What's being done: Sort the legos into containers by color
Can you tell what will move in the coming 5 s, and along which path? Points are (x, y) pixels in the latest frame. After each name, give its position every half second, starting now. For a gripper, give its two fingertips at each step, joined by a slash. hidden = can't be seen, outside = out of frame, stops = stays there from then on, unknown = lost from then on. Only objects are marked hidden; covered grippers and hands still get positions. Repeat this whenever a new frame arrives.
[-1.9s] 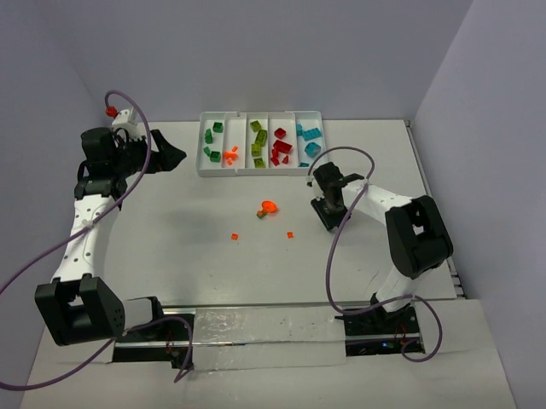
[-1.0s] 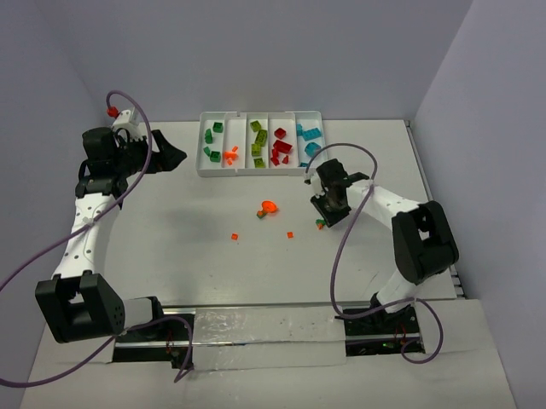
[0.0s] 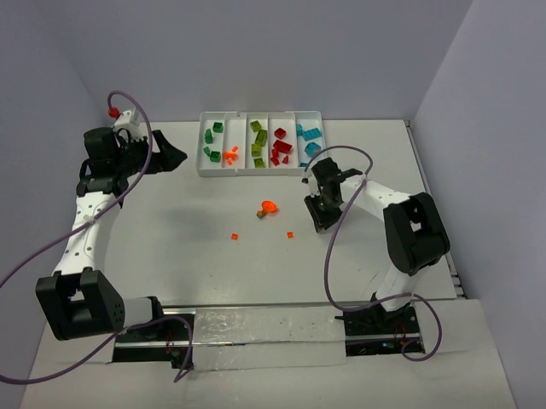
green sloped lego: hidden hidden hidden hidden (288, 199) (262, 195) (255, 207) (250, 205) (239, 209) stops
robot's left gripper: (164, 156)/(186, 154) (164, 156)/(186, 154) (164, 156)/(186, 154) (167, 157)/(188, 155) (209, 184)/(222, 180) (243, 199)/(252, 196) (250, 198)/(257, 196) (238, 196)/(250, 197) (207, 180)/(223, 179) (181, 172)/(198, 167) (178, 172)/(196, 169)
robot's right gripper: (317, 231)/(324, 228) (316, 226)/(323, 224) (317, 224)/(320, 223) (315, 223)/(317, 222) (286, 199)/(287, 198) (265, 201)/(266, 199) (260, 204)/(261, 202) (271, 213)/(272, 211) (270, 193)/(271, 192) (230, 156)/(231, 156) (223, 156)/(237, 149)

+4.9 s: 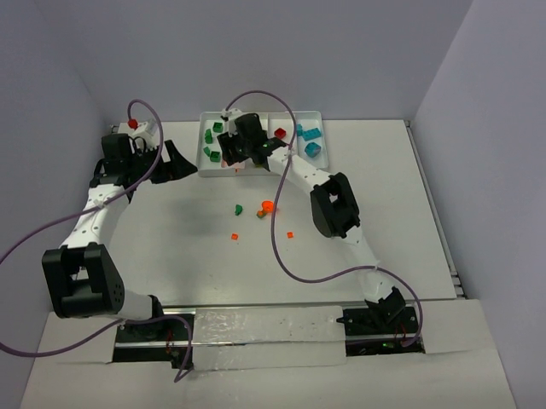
green sloped lego: (239, 209) (239, 209) hidden hidden hidden (208, 150) (204, 151) (204, 152) hidden hidden (204, 152)
robot's left gripper: (178, 171)/(196, 168) (212, 192)/(230, 197) (226, 209)/(241, 214) (233, 208)/(243, 212) (227, 204)/(232, 206) (206, 132)/(211, 133) (205, 144)/(221, 145) (207, 142)/(223, 146) (208, 164)/(223, 168) (204, 162)/(219, 165) (201, 163)/(216, 166)
robot's right gripper: (224, 158)/(236, 151) (249, 142)/(266, 138) (293, 143)/(314, 139) (295, 153)/(315, 149) (296, 162)/(316, 157) (298, 184)/(316, 176) (300, 195)/(316, 186) (278, 215)/(283, 205) (276, 216)/(277, 204) (270, 221)/(270, 210) (269, 215)/(269, 208)

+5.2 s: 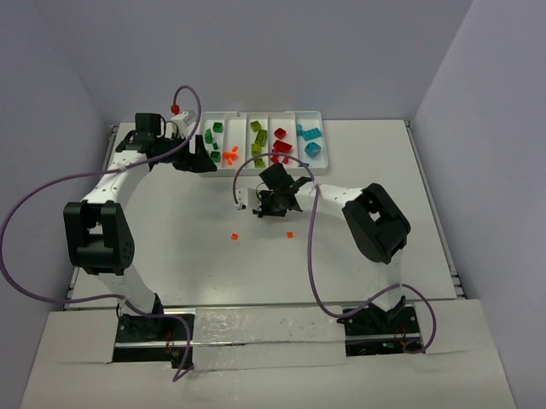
round orange lego: hidden hidden hidden hidden (245, 213) (241, 212) (239, 212) (239, 212) (239, 211) (239, 197) (238, 175)
small green lego plate: hidden hidden hidden (237, 203) (235, 211) (232, 210) (230, 210) (229, 210) (230, 209) (225, 207) (217, 205)
tiny orange lego: hidden hidden hidden hidden (234, 208) (231, 204) (229, 204) (229, 204) (229, 203) (224, 201) (216, 198)
robot's left gripper: (202, 165)/(216, 168) (205, 191)/(219, 190) (214, 197)/(226, 188) (225, 198)/(235, 191) (218, 188)/(226, 195) (219, 198)/(226, 206) (225, 202)/(231, 208) (225, 203)/(231, 208) (229, 206)/(231, 208) (224, 205)/(226, 206) (212, 203)/(214, 204)
robot's right gripper: (269, 212)/(269, 209) (269, 208)/(269, 208) (254, 203)/(254, 203) (249, 203)/(249, 203) (244, 216)/(244, 216) (239, 214)/(239, 214) (236, 214)/(236, 214) (236, 215)/(236, 215) (237, 214)/(237, 214) (245, 196)/(245, 196) (240, 156)/(240, 156)

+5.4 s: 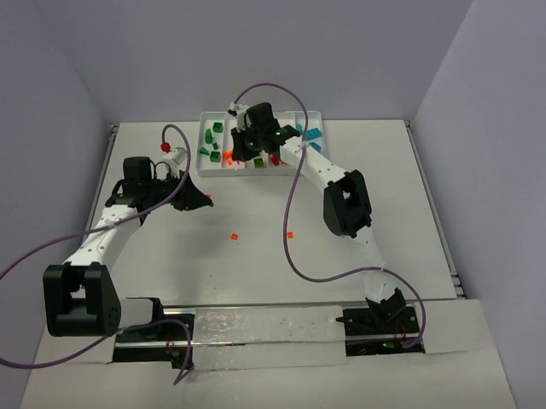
small green lego plate: (210, 203) (208, 202) (213, 216) (221, 239) (226, 252) (228, 253) (229, 254) (229, 254) (229, 253) hidden hidden
tiny orange lego: (209, 196) (207, 195) (211, 209) (220, 231) (225, 244) (227, 246) (228, 246) hidden hidden hidden hidden
robot's left gripper: (209, 200)/(211, 200) (208, 199)/(210, 200) (214, 213)/(214, 214) (222, 236)/(221, 236) (227, 247)/(227, 249) (230, 250)/(229, 251) (230, 250)/(229, 251) (231, 250)/(230, 251) (231, 249)/(231, 249) stops
robot's right gripper: (233, 158)/(233, 158) (225, 159)/(236, 155) (241, 175)/(245, 162) (242, 223)/(240, 209) (230, 248)/(226, 237) (230, 244)/(226, 234) (232, 249)/(229, 239) (233, 250)/(229, 239) (230, 248)/(228, 243) (227, 241)/(227, 240) (225, 236)/(225, 235)

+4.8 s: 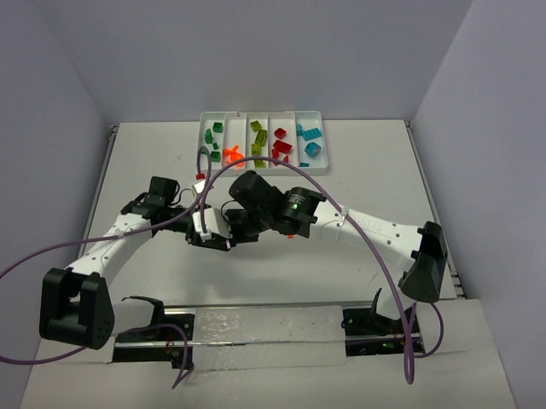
small green lego plate: hidden hidden hidden hidden (213, 139) (213, 146) (212, 151) stops
robot's left gripper: (231, 246)/(230, 247) (227, 243)/(226, 243) (221, 231)/(220, 231) (204, 149)/(207, 149) (210, 133)/(213, 133) (202, 131)/(217, 130) (165, 109)/(191, 105) (156, 130)/(182, 126) (168, 151)/(192, 150) (207, 211)/(218, 229) (230, 221)/(227, 240)
robot's right gripper: (226, 237)/(225, 236) (225, 233)/(224, 231) (254, 210)/(254, 209) (262, 193)/(262, 192) (259, 180)/(259, 179) (251, 169)/(252, 168) (230, 147)/(231, 146) (228, 152)/(230, 152) (219, 149)/(234, 146) (272, 125)/(294, 116) (306, 181)/(326, 170)

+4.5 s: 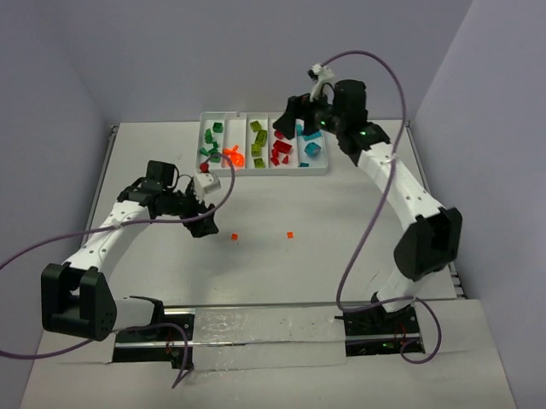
square orange lego tile: (235, 237) (235, 237) hidden hidden hidden hidden (229, 138) stops
robot's left gripper: (207, 211)/(218, 230) (230, 221)/(227, 240) (236, 230)/(233, 245) (236, 233)/(235, 237) (234, 214)/(234, 217) (229, 134)/(231, 136) (228, 130)/(237, 135) (239, 135)/(249, 143) (288, 221)/(293, 234) (293, 225)/(298, 238) (290, 228)/(295, 240)
robot's right gripper: (273, 125)/(294, 116) (306, 181)/(326, 170) (316, 184)/(336, 171) (317, 185)/(338, 172) (317, 191)/(337, 178) (316, 196)/(336, 184) (318, 197)/(338, 186) (324, 193)/(347, 182) (358, 183)/(383, 180) stops

